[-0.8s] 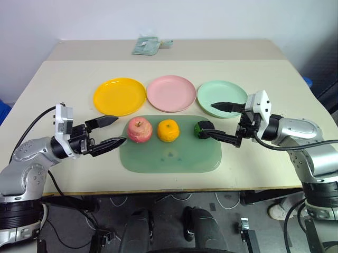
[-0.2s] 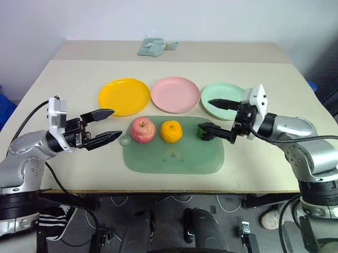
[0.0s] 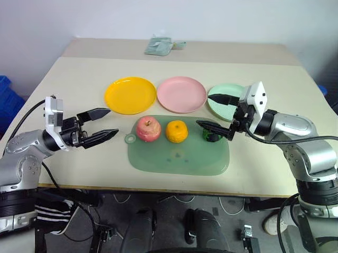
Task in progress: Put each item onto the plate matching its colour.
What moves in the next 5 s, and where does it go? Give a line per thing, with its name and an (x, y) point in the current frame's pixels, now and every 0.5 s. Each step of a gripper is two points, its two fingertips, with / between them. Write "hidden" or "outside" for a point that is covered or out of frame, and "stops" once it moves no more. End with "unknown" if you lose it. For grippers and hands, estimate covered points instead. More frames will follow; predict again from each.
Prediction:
pink-red apple: (148, 129) (147, 129) (147, 129) (147, 129) (144, 118) (159, 95) (172, 92) (170, 95) stops
yellow-orange mandarin: (176, 131) (175, 131) (175, 131) (175, 131) (175, 131) (176, 131) (177, 131) (174, 131) (175, 131) (165, 116) (136, 93)
left gripper: (111, 110)/(119, 130) (118, 111)/(124, 130) (130, 111)/(137, 131) (143, 114)/(152, 131) (140, 106)/(151, 121) (154, 85)/(167, 96) (167, 76)/(182, 84) (159, 92)/(161, 106) (170, 112)/(175, 129) (162, 105)/(170, 121) (131, 87)/(143, 94)
right gripper: (208, 96)/(195, 121) (204, 104)/(193, 129) (201, 112)/(191, 138) (199, 116)/(190, 143) (202, 106)/(191, 131) (218, 86)/(200, 104) (224, 82)/(204, 97) (215, 97)/(199, 115) (213, 106)/(200, 129) (216, 98)/(201, 121) (211, 86)/(195, 108)

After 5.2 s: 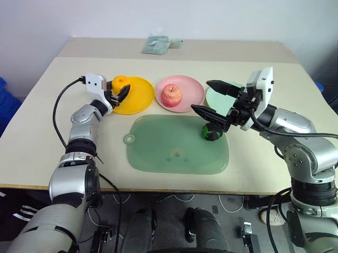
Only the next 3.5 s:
yellow-orange mandarin: (121, 85) (120, 91) (118, 96) (118, 99) stops
dark green round fruit: (212, 131) (211, 131) (210, 130) (209, 130) (209, 130) (209, 130) (218, 115) (228, 97)
left gripper: (116, 82)/(130, 84) (124, 93)/(133, 102) (134, 106)/(139, 120) (140, 114)/(142, 133) (140, 115)/(143, 134) (141, 113)/(144, 133) (143, 105)/(149, 123) (146, 95)/(156, 111)
right gripper: (206, 82)/(191, 105) (208, 92)/(193, 114) (211, 106)/(197, 125) (213, 116)/(202, 134) (204, 123)/(202, 136) (203, 123)/(203, 136) (213, 109)/(210, 117) (226, 90)/(218, 93)

